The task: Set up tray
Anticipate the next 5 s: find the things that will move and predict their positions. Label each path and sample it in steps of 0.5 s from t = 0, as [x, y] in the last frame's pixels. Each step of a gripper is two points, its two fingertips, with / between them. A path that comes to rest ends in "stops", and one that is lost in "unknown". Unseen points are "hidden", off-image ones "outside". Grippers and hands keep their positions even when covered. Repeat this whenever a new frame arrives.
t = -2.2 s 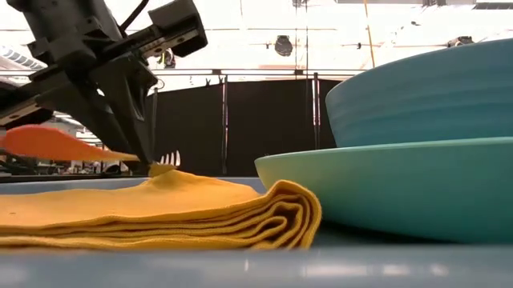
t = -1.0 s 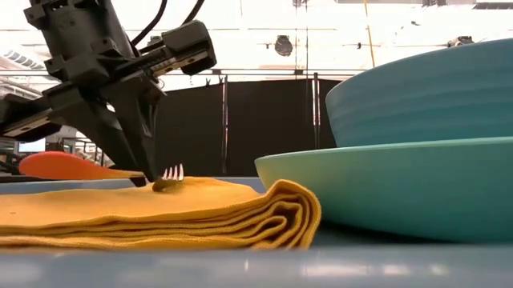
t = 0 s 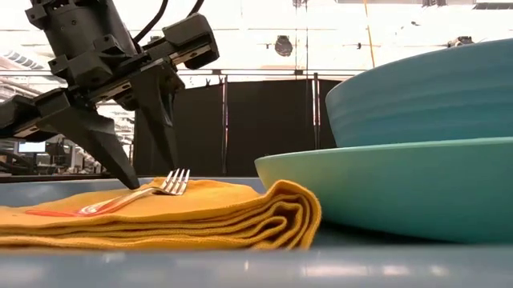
robot's left gripper: [139, 184]/[174, 166] [176, 121]/[195, 107] [202, 85]/[215, 74] [215, 113]/[226, 106] [206, 120]/[213, 118] [210, 135]/[212, 135] [216, 140]/[218, 140] [218, 139]/[219, 139] [219, 145]/[220, 144] [225, 149]/[227, 148] [227, 154]/[228, 152]
robot's right gripper: outside outside outside outside outside outside outside [385, 26]/[380, 32] [398, 44]/[392, 50] stops

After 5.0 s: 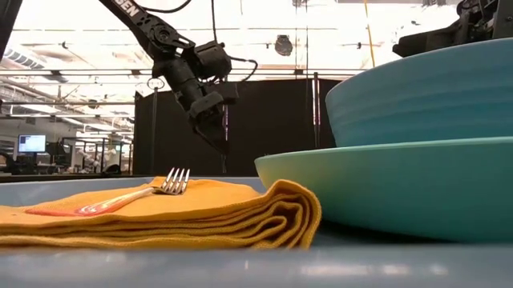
spoon with orange handle: hidden hidden hidden hidden hidden hidden hidden hidden [235, 155] [232, 135] [219, 111]
robot's left gripper: [227, 154]/[228, 152] [236, 169]/[237, 168] [240, 172]/[240, 171] [239, 181]/[240, 180] [242, 187]/[243, 186] [243, 188]/[243, 188] [246, 188]/[246, 188] [241, 167]/[241, 167] [241, 159]/[242, 159] [244, 138]/[245, 138] [238, 109]/[239, 109]

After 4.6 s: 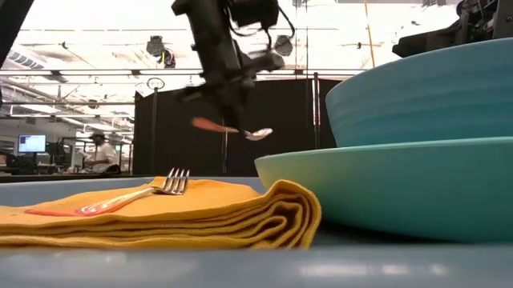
spoon with orange handle: [232, 130] [216, 106] [194, 99] [171, 125] [164, 172] [162, 208] [167, 205] [176, 201] [180, 199] stops
robot's left gripper: [240, 134]/[241, 133] [235, 102]/[236, 101] [224, 125]/[225, 124] [189, 152]/[191, 151] [187, 176]/[189, 175] [175, 198]/[177, 197] [175, 199]/[177, 198] [180, 196]/[181, 195] [176, 196]/[192, 190] [200, 149]/[216, 141] [244, 66]/[255, 58]

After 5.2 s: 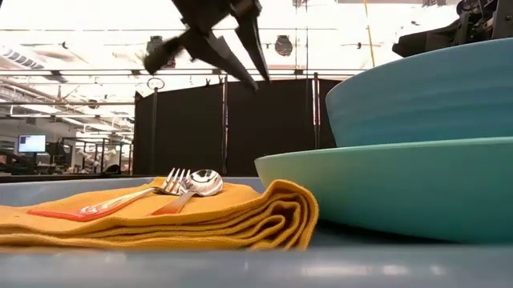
robot's left gripper: [254, 86]/[265, 79] [316, 97]/[322, 90] [309, 100]/[324, 83] [326, 69]/[338, 43] [346, 88]/[360, 65] [327, 110]/[348, 93] [329, 61]/[350, 40] [294, 56]/[306, 34] [242, 37]/[243, 21] [242, 29]/[242, 12] [241, 36]/[242, 20]
robot's right gripper: [399, 45]/[393, 52] [399, 45]/[393, 51] [399, 45]/[393, 51] [399, 45]/[393, 51] [399, 45]/[393, 52] [399, 45]/[393, 52] [399, 46]/[393, 52] [398, 46]/[392, 53] [404, 10]/[397, 26] outside/[402, 12] outside/[377, 11]

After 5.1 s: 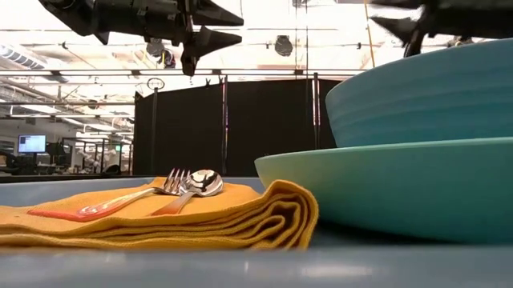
knife with cream handle: hidden hidden hidden hidden hidden hidden hidden hidden [325, 140] [287, 91] [247, 3]
robot's left gripper: [241, 36]/[242, 21] [240, 41]/[241, 26] [240, 43]/[241, 28] [240, 45]/[241, 30] [240, 44]/[241, 30] [239, 47]/[240, 33] [239, 47]/[240, 33] [239, 49]/[240, 35] [238, 51]/[239, 37] [232, 44]/[235, 33] [202, 17]/[205, 10]
robot's right gripper: [368, 3]/[366, 15] [331, 71]/[342, 84] [354, 141]/[372, 148] [355, 165]/[373, 169] [354, 180]/[372, 182] [352, 189]/[370, 191] [360, 191]/[365, 191] [357, 182]/[361, 183] [342, 147]/[345, 148] [282, 90]/[285, 93] outside

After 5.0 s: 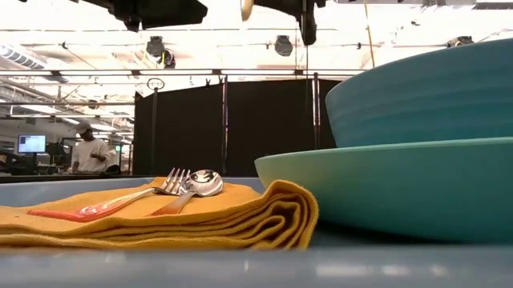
knife with cream handle: [247, 3] [242, 15] [130, 126] hidden hidden hidden hidden hidden hidden hidden hidden
robot's left gripper: [202, 17]/[205, 10] [216, 29]/[221, 20] [223, 41]/[233, 37] [214, 30]/[224, 24] outside outside outside outside [166, 129]/[179, 121] [101, 152]/[128, 150] [65, 148]/[90, 148]
robot's right gripper: outside [241, 4]/[243, 10] [223, 20]/[224, 21] [221, 11]/[221, 11] [215, 55]/[217, 59] [187, 18]/[203, 49] [199, 13]/[212, 44] outside/[272, 6] outside/[297, 14] outside/[302, 31] outside/[304, 31]

